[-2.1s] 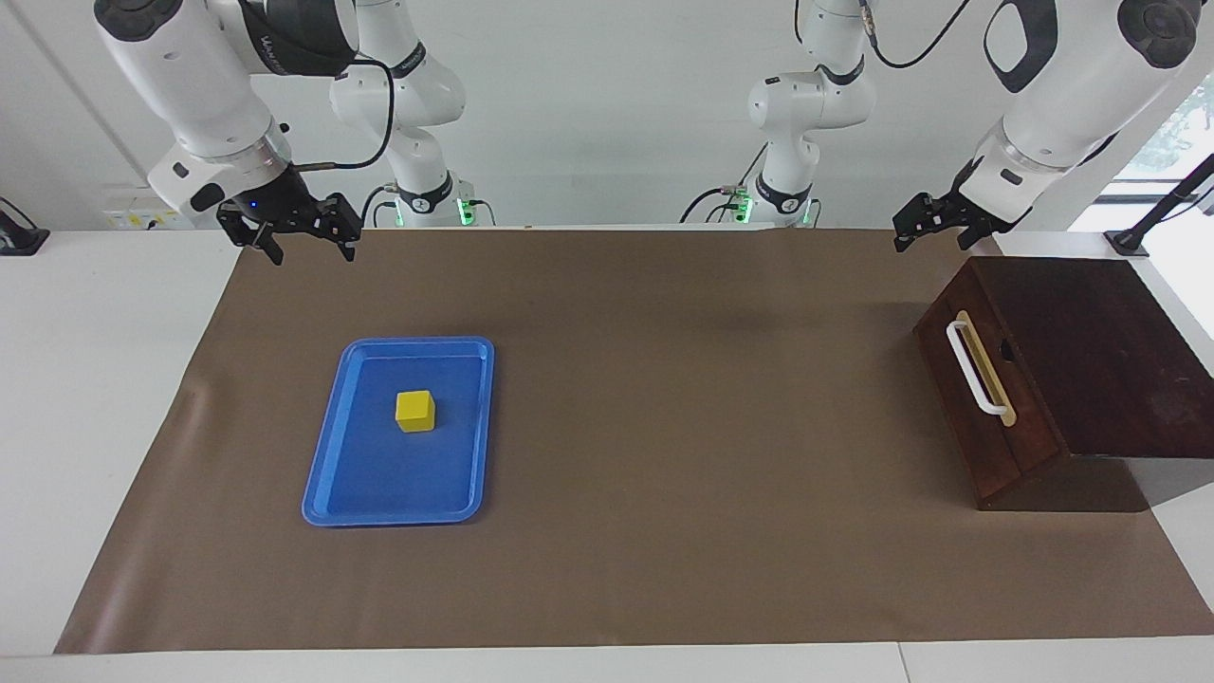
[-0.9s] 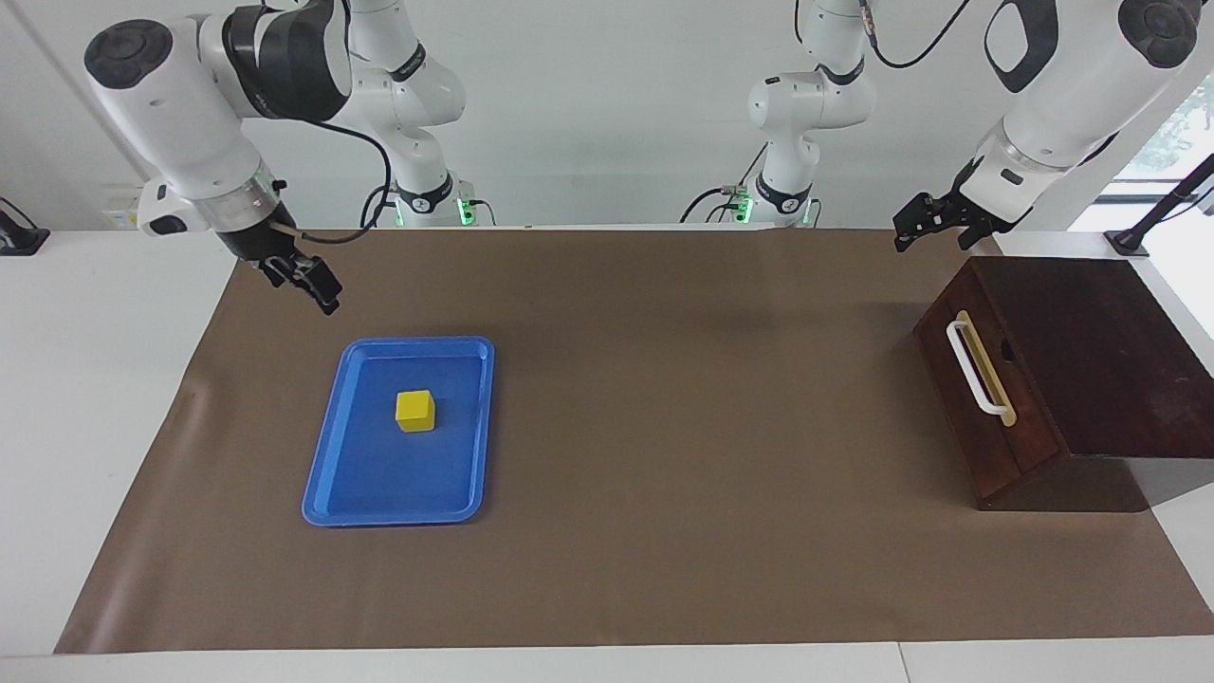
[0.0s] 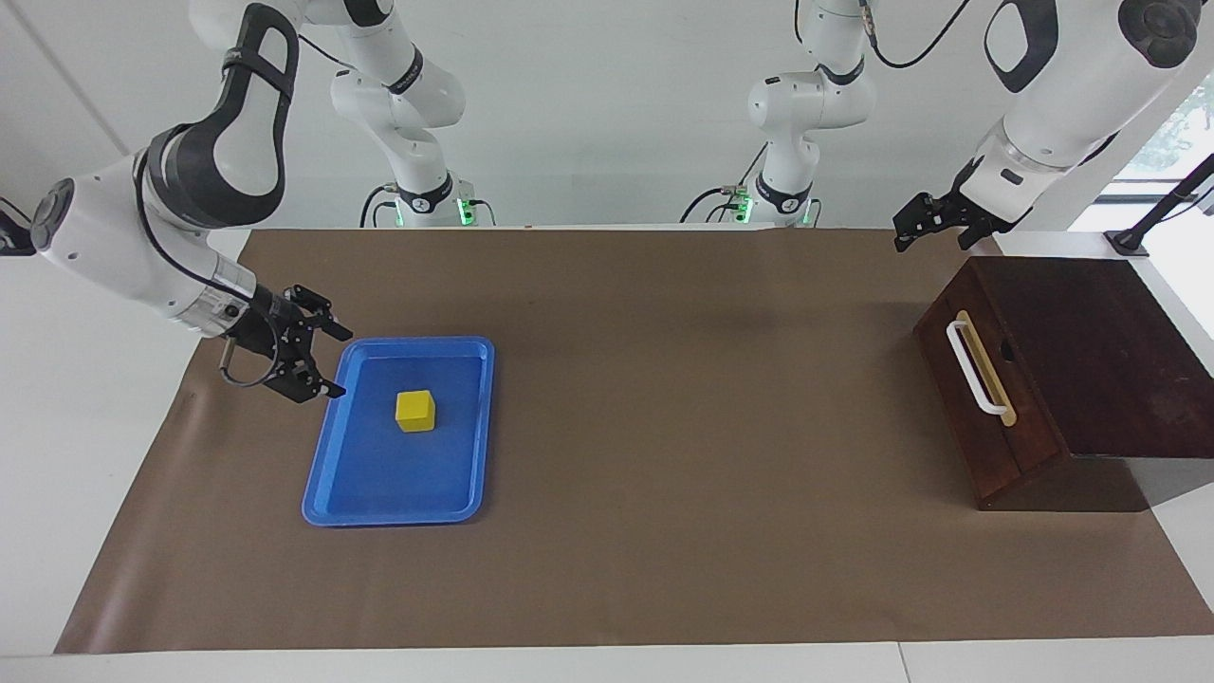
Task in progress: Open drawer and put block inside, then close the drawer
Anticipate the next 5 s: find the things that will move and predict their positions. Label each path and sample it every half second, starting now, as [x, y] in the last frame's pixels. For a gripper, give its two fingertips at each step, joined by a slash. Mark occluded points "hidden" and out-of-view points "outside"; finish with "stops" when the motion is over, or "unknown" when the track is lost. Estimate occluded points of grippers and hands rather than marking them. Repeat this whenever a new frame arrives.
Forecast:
yellow block: [415, 410] [415, 410] [415, 410] [415, 410] [415, 410] [415, 410] [415, 410] [415, 410] [417, 410] [433, 411] [490, 408]
wooden drawer with white handle: [1049, 376] [1049, 376] [1049, 376] [1049, 376] [1046, 376] [1034, 376] [1012, 376] [983, 376] [964, 376] stops
robot's left gripper: [902, 247]/[961, 244] [911, 258]/[973, 251] [923, 331]/[988, 315] [922, 375]/[984, 359] [925, 389]/[985, 375] [907, 401]/[965, 384] [879, 405]/[936, 388] [845, 406]/[901, 391] [828, 403]/[884, 389] [827, 399]/[884, 383] [841, 382]/[898, 362]
robot's right gripper: [352, 344]/[343, 397] [363, 359]/[355, 411] [379, 380]/[372, 429] [395, 391]/[388, 440] [403, 394]/[395, 442] [409, 396]/[402, 443] [410, 398]/[405, 441] [411, 405]/[408, 436] [411, 408]/[410, 433] [422, 410]/[422, 436] [496, 403]/[497, 433]

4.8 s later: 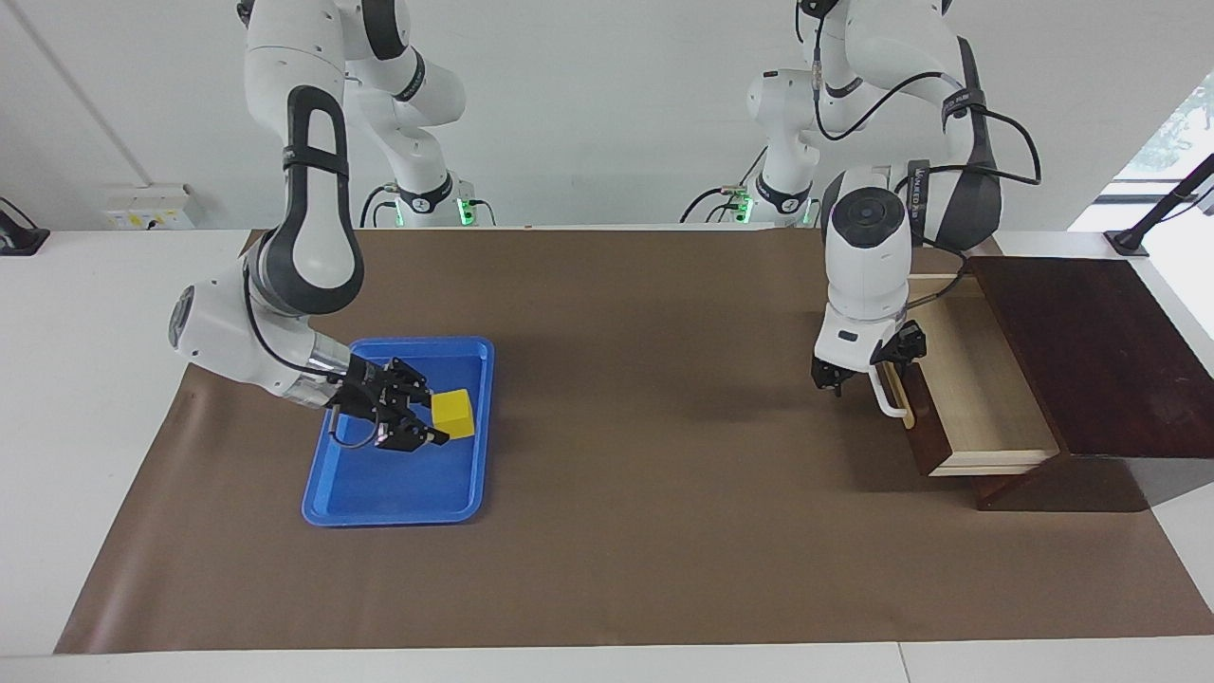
yellow block: [451, 414] [553, 398] [601, 395] [653, 391] [670, 391] [681, 391] [681, 391] [681, 392] [681, 392] [681, 393] [755, 379]
robot's left gripper: [840, 391]/[897, 372] [843, 371]/[894, 341] [840, 364]/[859, 318] [828, 380]/[819, 325] [725, 391]/[718, 337] [691, 407]/[685, 355] [698, 415]/[690, 363] [697, 418]/[686, 368] [693, 413]/[686, 383] [698, 415]/[691, 385] [771, 399]/[761, 368]
robot's right gripper: [456, 409]/[456, 438] [567, 388]/[569, 420] [599, 387]/[602, 418] [644, 387]/[645, 418] [664, 387]/[666, 417] [671, 385]/[673, 414] [670, 386]/[672, 415] [670, 386]/[672, 415] [669, 385]/[671, 417] [667, 380]/[670, 421] [660, 383]/[661, 427]

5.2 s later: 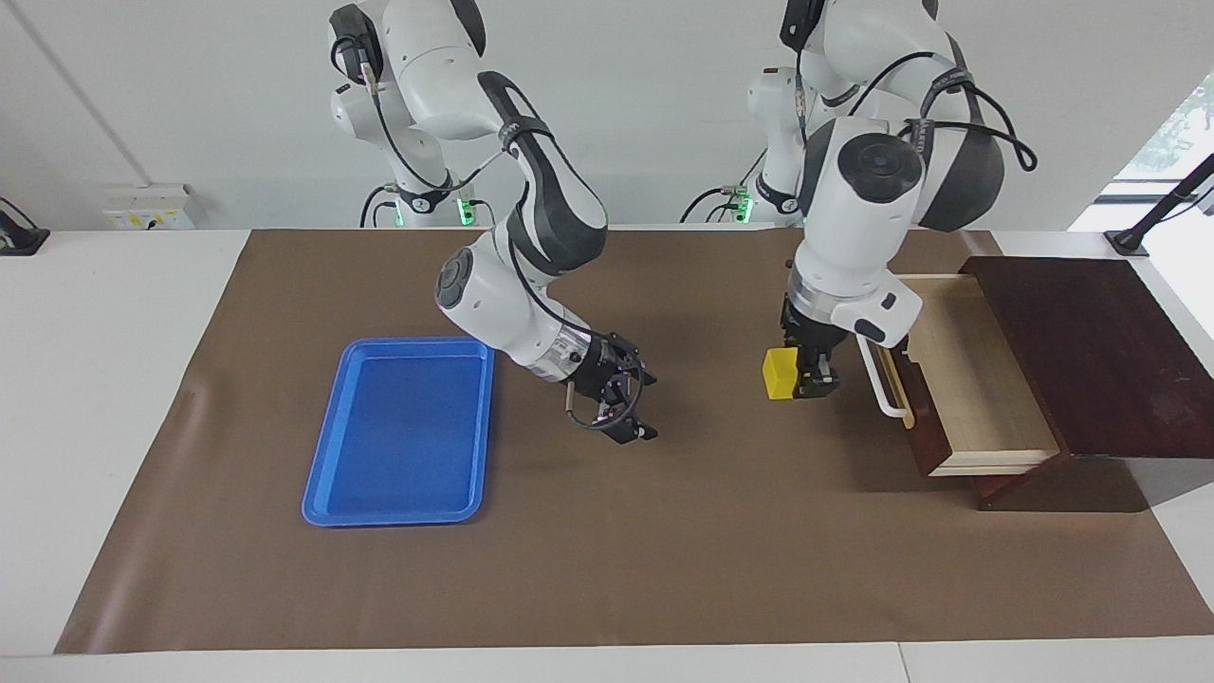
yellow block: [783, 374] [904, 340] [978, 356] [968, 365] [954, 366] [947, 365] [946, 364] [947, 364] [952, 366] [956, 366] [992, 366]
wooden drawer with white handle: [958, 376] [958, 376] [958, 376] [958, 376] [958, 376] [958, 376] [958, 376] [958, 376] [958, 376] [960, 376] [995, 376]
robot's left gripper: [798, 394]/[788, 362] [921, 360]/[911, 327] [988, 377]/[981, 345] [981, 393]/[974, 364] [965, 387]/[955, 359] [960, 386]/[949, 358] [964, 388]/[949, 352] [952, 380]/[933, 329] [896, 393]/[882, 343] [910, 396]/[896, 346] [966, 394]/[948, 345]
robot's right gripper: [651, 385]/[651, 434] [571, 374]/[587, 420] [415, 329]/[457, 359] [313, 280]/[377, 292] [281, 269]/[346, 276] [281, 269]/[348, 271] [283, 274]/[350, 276] [282, 275]/[348, 279] [268, 275]/[334, 281] stops

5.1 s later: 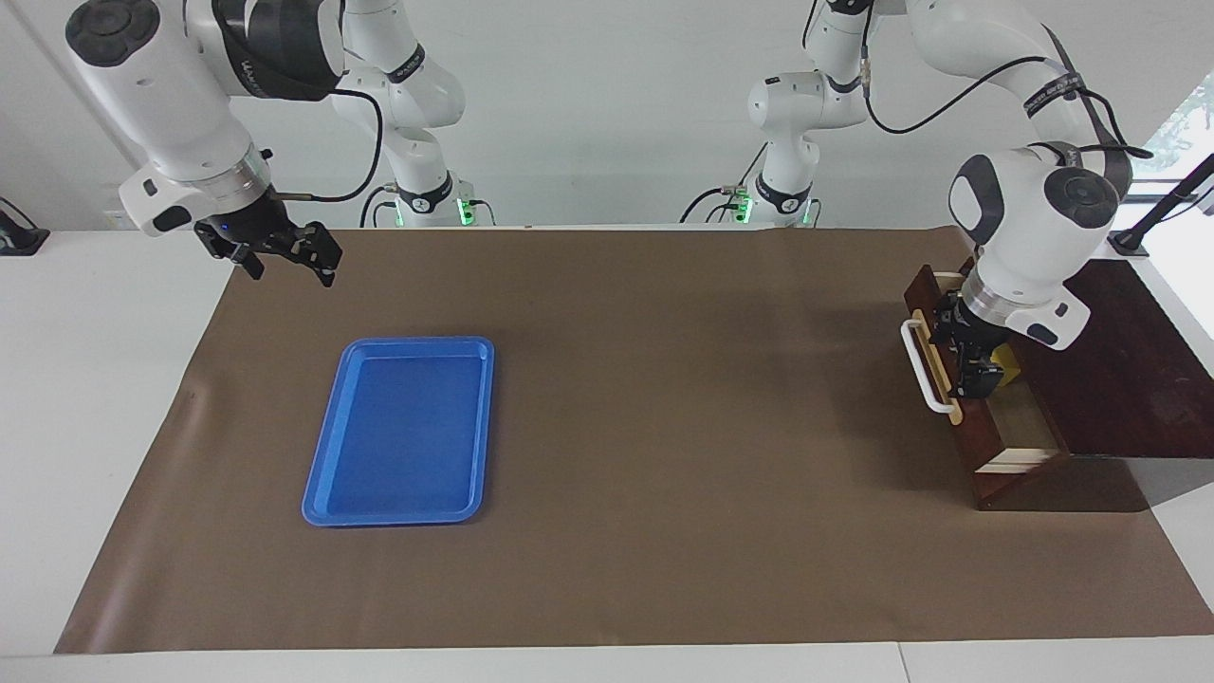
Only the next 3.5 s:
wooden drawer with white handle: [1002, 376] [1049, 376] stops
robot's left gripper: [975, 393]/[956, 344] [1008, 389]/[988, 341] [1005, 387]/[987, 339] [989, 336]/[1001, 292] [945, 269]/[990, 246] [927, 263]/[983, 253] [919, 256]/[978, 251] [918, 253]/[978, 250]

